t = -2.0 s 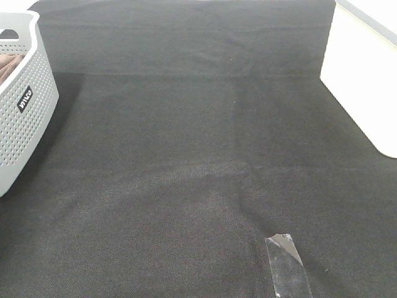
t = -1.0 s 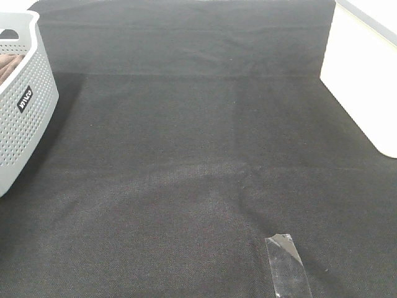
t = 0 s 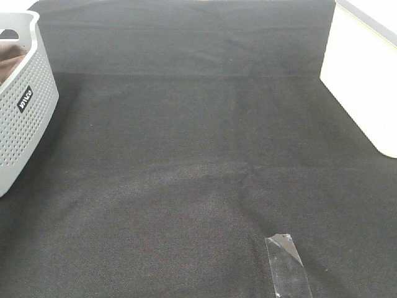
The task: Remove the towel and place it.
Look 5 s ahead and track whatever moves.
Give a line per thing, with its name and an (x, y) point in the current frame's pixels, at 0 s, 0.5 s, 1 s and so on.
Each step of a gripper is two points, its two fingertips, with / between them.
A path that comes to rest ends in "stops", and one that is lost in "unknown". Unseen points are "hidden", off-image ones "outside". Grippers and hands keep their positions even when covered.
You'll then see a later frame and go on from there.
brown towel: (9, 61) (9, 54) (16, 50) (47, 47) (81, 53) (89, 52) (88, 48) (95, 51) (126, 50) (142, 76) (182, 80)
right gripper: outside outside (308, 51)/(284, 92) (285, 32)/(261, 60) (197, 24)/(184, 38) (164, 32)/(153, 43) (155, 44)/(141, 54) (150, 49)/(142, 58) (181, 35)/(182, 42) outside outside

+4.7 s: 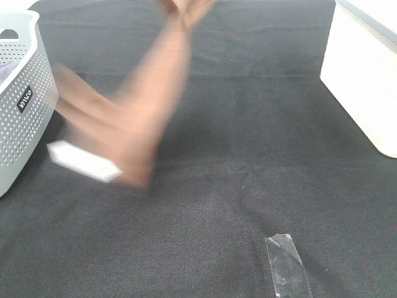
brown towel: (131, 107) (217, 59) (172, 55) (181, 51) (180, 42) (187, 39) (198, 43) (187, 44) (172, 45) (172, 72) (177, 108)

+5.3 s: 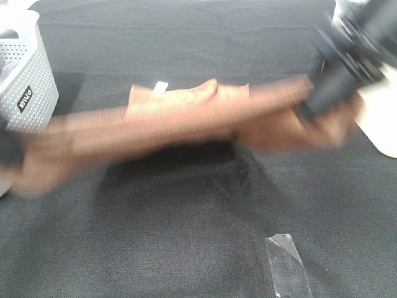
brown towel: (180, 127) (186, 182) (188, 196) (187, 218) stops
left gripper: (20, 159)/(22, 150) (3, 242)/(5, 235) (1, 286)/(3, 279) outside outside outside outside outside outside (60, 205)/(117, 216) (62, 121)/(114, 125)
right gripper: (298, 110)/(304, 117) (341, 201)/(347, 210) (336, 214)/(342, 223) outside outside outside outside outside outside (270, 186)/(316, 186) (311, 84)/(357, 92)

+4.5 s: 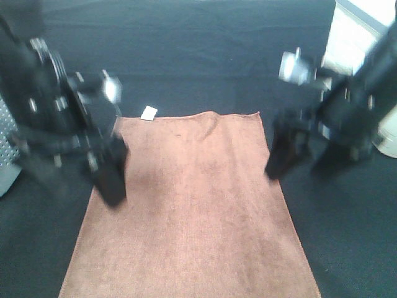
brown towel: (189, 217) (189, 217) (189, 217) (189, 217) (189, 217) (189, 217) (189, 217) (189, 216) (190, 209) (191, 202) (192, 193)
left gripper: (59, 196)/(115, 205) (64, 121)/(115, 125) (91, 120)/(135, 120) (92, 124)/(134, 124) (93, 127)/(133, 127) (105, 129)/(133, 128) (118, 131)/(132, 131) (128, 128)/(131, 128) (131, 108)/(134, 108) (133, 87)/(136, 87) (138, 61)/(142, 59)
right gripper: (270, 177)/(316, 176) (310, 85)/(354, 93) (282, 106)/(320, 113) (269, 113)/(303, 120) (257, 120)/(288, 127) (254, 120)/(275, 125) (250, 122)/(261, 124) (248, 119)/(251, 119) (251, 98)/(254, 98) (254, 77)/(257, 77) (251, 56)/(254, 56)

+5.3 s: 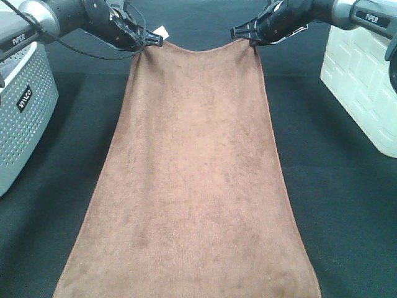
brown towel: (191, 188) (192, 184) (191, 196) (191, 196) (191, 200) stops
left gripper: (139, 50)/(143, 48) (139, 48)/(144, 46) (146, 69)/(150, 67) (148, 71)/(152, 69) (147, 78)/(153, 75) (141, 69)/(153, 68) (119, 61)/(136, 66) (58, 14)/(102, 16) outside outside outside
right gripper: (251, 45)/(254, 45) (253, 43)/(256, 44) (250, 67)/(253, 68) (252, 67)/(256, 68) (251, 65)/(258, 68) (250, 61)/(263, 62) (252, 54)/(284, 55) outside outside outside outside

